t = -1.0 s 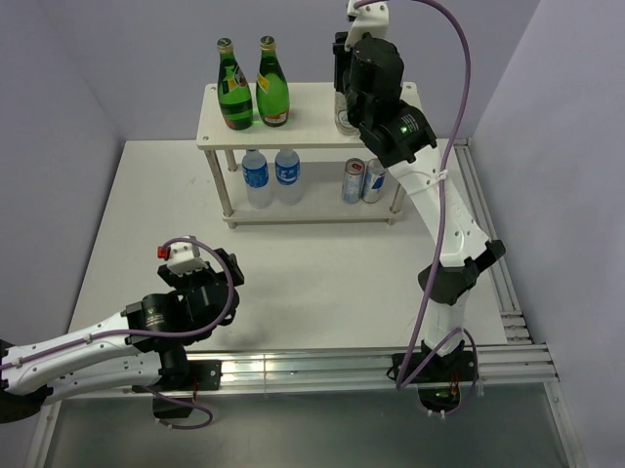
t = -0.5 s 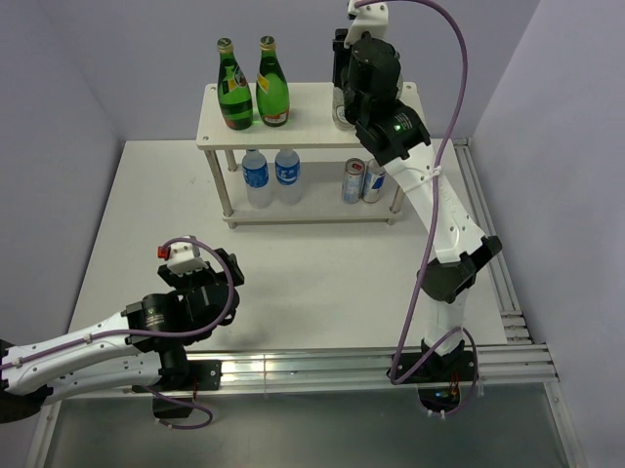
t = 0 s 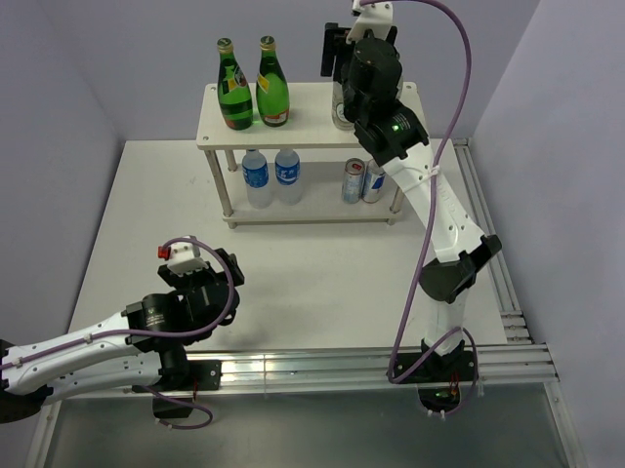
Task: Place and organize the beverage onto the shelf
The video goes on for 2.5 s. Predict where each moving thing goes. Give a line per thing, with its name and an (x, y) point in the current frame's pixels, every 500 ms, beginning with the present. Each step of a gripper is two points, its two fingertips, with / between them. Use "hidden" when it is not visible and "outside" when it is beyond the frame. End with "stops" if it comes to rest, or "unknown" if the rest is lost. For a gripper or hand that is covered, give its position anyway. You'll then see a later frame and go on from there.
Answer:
robot's left gripper: (198, 265)/(232, 255) (198, 265)/(233, 255) (203, 264)/(238, 256) (222, 224)/(258, 225) (199, 217)/(237, 221) (194, 217)/(232, 220)
robot's right gripper: (334, 43)/(370, 45) (333, 64)/(371, 65) (354, 169)/(393, 169) (388, 240)/(421, 237) (391, 238)/(426, 232) (388, 236)/(424, 230)

